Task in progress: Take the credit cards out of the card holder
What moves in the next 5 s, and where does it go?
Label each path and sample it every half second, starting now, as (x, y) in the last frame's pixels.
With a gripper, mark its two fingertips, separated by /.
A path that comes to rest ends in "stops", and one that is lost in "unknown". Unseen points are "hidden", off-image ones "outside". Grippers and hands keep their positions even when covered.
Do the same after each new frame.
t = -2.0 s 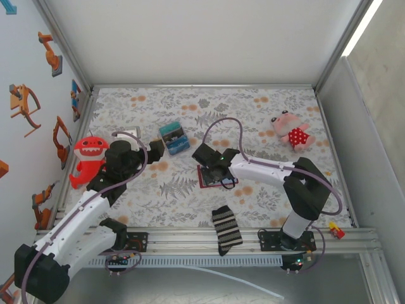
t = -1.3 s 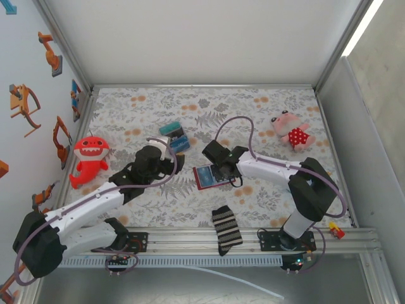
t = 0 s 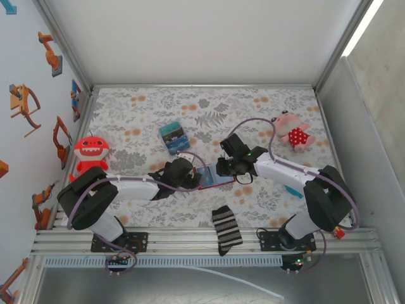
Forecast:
robot's right gripper: (219, 170)/(222, 170) (210, 177)/(213, 177) (210, 178)/(213, 178) (211, 179)/(214, 179) (211, 179)/(214, 180) (210, 180)/(212, 181) (209, 180)/(210, 180) (207, 180)/(209, 180) (208, 180)/(208, 180) (212, 178)/(212, 178) (216, 179)/(216, 179)

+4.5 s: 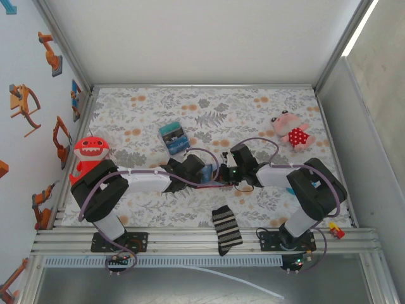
blue credit card: (206, 174) (210, 174) (211, 174) (212, 174) (211, 173) (210, 172) (216, 170) (223, 167) (213, 167) (209, 173) (207, 177)
robot's left gripper: (177, 164)/(196, 175) (177, 164)/(196, 175) (180, 163)/(198, 174) (188, 161)/(205, 173) (188, 164)/(205, 177) (189, 165)/(205, 177) (188, 164)/(205, 177) (184, 147)/(203, 159) (183, 144)/(199, 158) (199, 158)/(204, 172) (204, 173)/(204, 173)
robot's right gripper: (212, 178)/(212, 178) (216, 179)/(216, 179) (217, 179)/(217, 179) (217, 178)/(217, 178) (215, 177)/(218, 178) (213, 176)/(214, 176) (220, 174)/(220, 174) (228, 171)/(228, 171) (217, 167)/(217, 167) (213, 175)/(213, 175) (213, 177)/(213, 177)

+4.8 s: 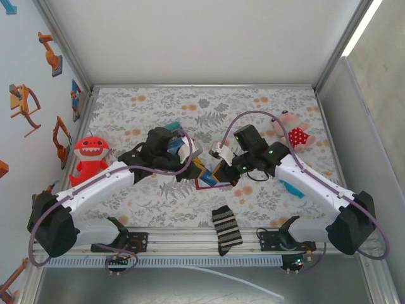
blue credit card: (208, 177) (204, 177) (197, 167) (194, 159) (196, 161) (198, 164) (194, 161) (184, 148) (176, 137) (177, 140) (178, 143)
robot's left gripper: (204, 168)/(205, 172) (204, 173)/(204, 173) (189, 167)/(189, 167) (186, 156)/(186, 156) (183, 147)/(188, 158) (188, 151)/(192, 162) (197, 163)/(197, 163) (185, 148)/(186, 148) (174, 136)/(174, 136) (175, 137)/(175, 137) (171, 130)/(177, 139)
robot's right gripper: (212, 177)/(212, 177) (211, 178)/(214, 171) (207, 170)/(213, 159) (198, 162)/(199, 158) (201, 164)/(201, 164) (203, 168)/(203, 168) (204, 170)/(204, 170) (208, 165)/(216, 156) (223, 154)/(242, 146) (229, 152)/(249, 146) (235, 151)/(259, 146)

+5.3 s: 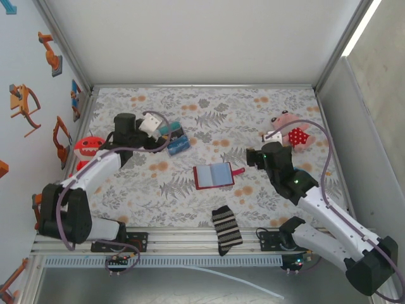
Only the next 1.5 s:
robot's left gripper: (152, 126)/(166, 139) (119, 141)/(141, 146) (117, 143)/(139, 144) (113, 143)/(134, 142)
robot's right gripper: (252, 149)/(278, 147) (272, 142)/(296, 146) (277, 144)/(299, 148) (273, 142)/(295, 145)

